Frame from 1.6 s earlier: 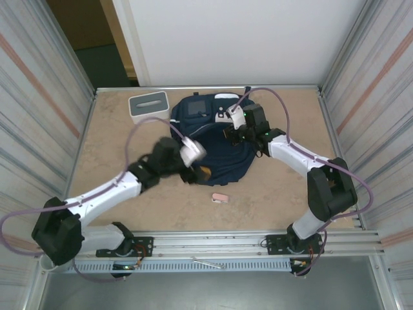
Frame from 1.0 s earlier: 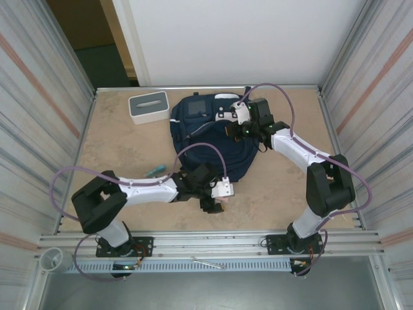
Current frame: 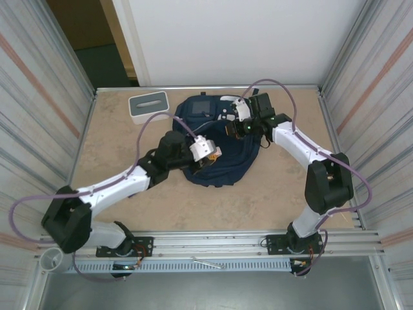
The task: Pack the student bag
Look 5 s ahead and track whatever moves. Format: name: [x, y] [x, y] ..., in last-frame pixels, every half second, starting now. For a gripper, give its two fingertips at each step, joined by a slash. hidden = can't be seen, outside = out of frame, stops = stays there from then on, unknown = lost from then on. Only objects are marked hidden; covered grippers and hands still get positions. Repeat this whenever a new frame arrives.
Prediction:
small pink stapler: [214, 154] [215, 146] [215, 138] [216, 132] stops
white marker with blue cap: [141, 191] [141, 191] [141, 191] [141, 191] [141, 191] [142, 190] [155, 193] [168, 196] [173, 196] [172, 195] hidden
robot's left gripper: [214, 151]/[216, 156] [219, 128]/[222, 140] [184, 146]/[199, 159] [138, 182]/[158, 180] [138, 185]/[159, 183] [143, 185]/[159, 183] [149, 185]/[158, 184] [178, 183]/[185, 185] [174, 188]/[187, 192] [169, 194]/[175, 195] [180, 168]/[182, 170]

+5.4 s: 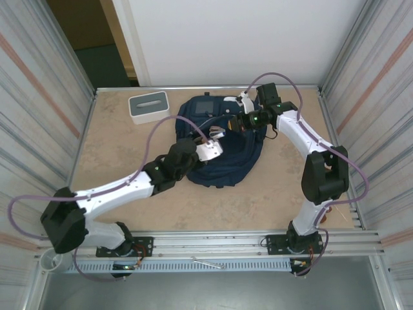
white marker with blue cap: [210, 139] [216, 138] [221, 138] [220, 138] [220, 138] [221, 140] [222, 141] [222, 141] [222, 141] [222, 141] hidden
teal highlighter: hidden hidden hidden hidden [155, 170] [159, 173] [166, 173] hidden hidden [219, 144] hidden
robot's left gripper: [206, 141]/[208, 143] [216, 128]/[218, 140] [186, 138]/[200, 152] [144, 164]/[165, 164] [153, 166]/[173, 168] [157, 172]/[167, 173] [168, 171]/[171, 172] [208, 145]/[210, 149] [217, 132]/[219, 145] [184, 136]/[198, 150] [158, 142]/[174, 145]
robot's right gripper: [229, 125]/[230, 125] [231, 124]/[231, 124] [232, 129]/[232, 129] [230, 129]/[230, 129] [230, 130]/[231, 130] [231, 133]/[232, 133] [232, 134]/[233, 134] [233, 135]/[234, 135] [234, 135]/[235, 135] [232, 136]/[234, 136] [222, 160]/[230, 156]

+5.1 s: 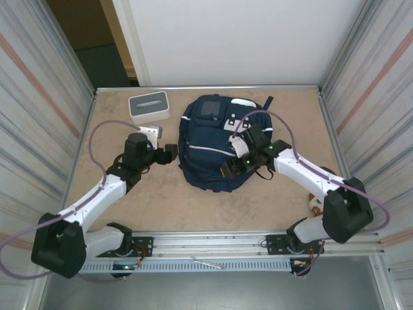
navy blue backpack: [223, 141] [223, 143] [233, 147] [232, 150] [216, 152] [200, 153] [196, 158] [196, 161] stops
robot's left gripper: [160, 143]/[176, 146] [183, 142]/[195, 142] [202, 157]/[209, 157] [241, 184]/[247, 188] [205, 166]/[214, 177] [192, 157]/[204, 162] [193, 157]/[205, 161] [201, 157]/[213, 169] [210, 158]/[211, 175] [215, 159]/[214, 175] [215, 164]/[214, 173]
robot's right gripper: [224, 170]/[235, 165] [244, 142]/[256, 144] [244, 141]/[254, 144] [258, 132]/[266, 135] [215, 129]/[222, 127] [237, 129]/[250, 129] [226, 147]/[230, 147] [229, 132]/[238, 132] [249, 146]/[262, 147] [252, 144]/[267, 146] [252, 144]/[268, 146]

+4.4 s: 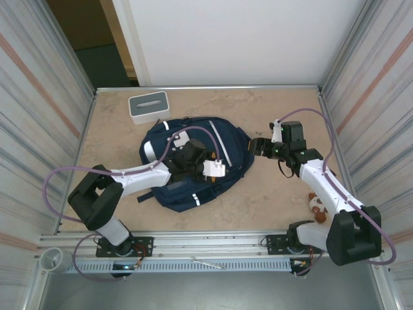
robot's left gripper: [214, 158]/[214, 175] [214, 163]/[214, 174] [215, 164]/[215, 166] [214, 163]/[214, 165] [214, 164]/[214, 165] [212, 163]/[213, 165] [211, 162]/[211, 168] [222, 163]/[222, 172] [213, 165]/[214, 167] [214, 163]/[215, 177] [218, 166]/[218, 169]
robot's right gripper: [252, 145]/[266, 146] [252, 143]/[268, 145] [238, 161]/[252, 159] [222, 169]/[230, 166] [219, 168]/[226, 166] [226, 165]/[226, 165] [234, 162]/[235, 162] [231, 166]/[231, 166] [234, 165]/[234, 165] [230, 167]/[230, 166] [230, 167]/[230, 167]

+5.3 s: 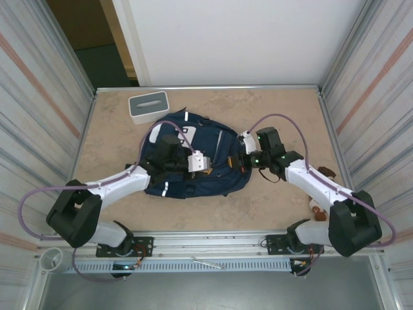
navy blue backpack: [195, 156] [200, 156] [211, 151] [210, 150] [209, 151] [207, 152] [206, 153] [205, 156] [202, 160] stops
robot's left gripper: [211, 166]/[211, 169] [211, 168]/[211, 171] [209, 157]/[210, 166] [216, 164]/[216, 179] [216, 164]/[216, 167] [207, 159]/[209, 172] [218, 162]/[218, 168] [204, 165]/[204, 166] [204, 159]/[207, 176] [207, 168]/[207, 170] [204, 168]/[204, 170]
robot's right gripper: [230, 160]/[230, 160] [235, 159]/[235, 159] [234, 165]/[234, 165] [226, 168]/[226, 168] [232, 165]/[232, 165] [235, 164]/[235, 164] [229, 166]/[229, 166] [238, 162]/[238, 162] [222, 170]/[222, 170] [222, 169]/[223, 169] [226, 159]/[226, 159]

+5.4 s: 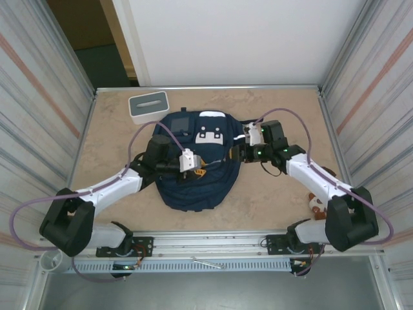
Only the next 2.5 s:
robot's left gripper: [205, 166]/[206, 172] [180, 134]/[194, 151] [116, 133]/[140, 133] [124, 145]/[146, 146] stops
robot's right gripper: [230, 153]/[236, 152] [264, 132]/[288, 132] [293, 133]/[318, 140] [283, 149]/[305, 153] [278, 141]/[299, 144] [277, 141]/[298, 144]

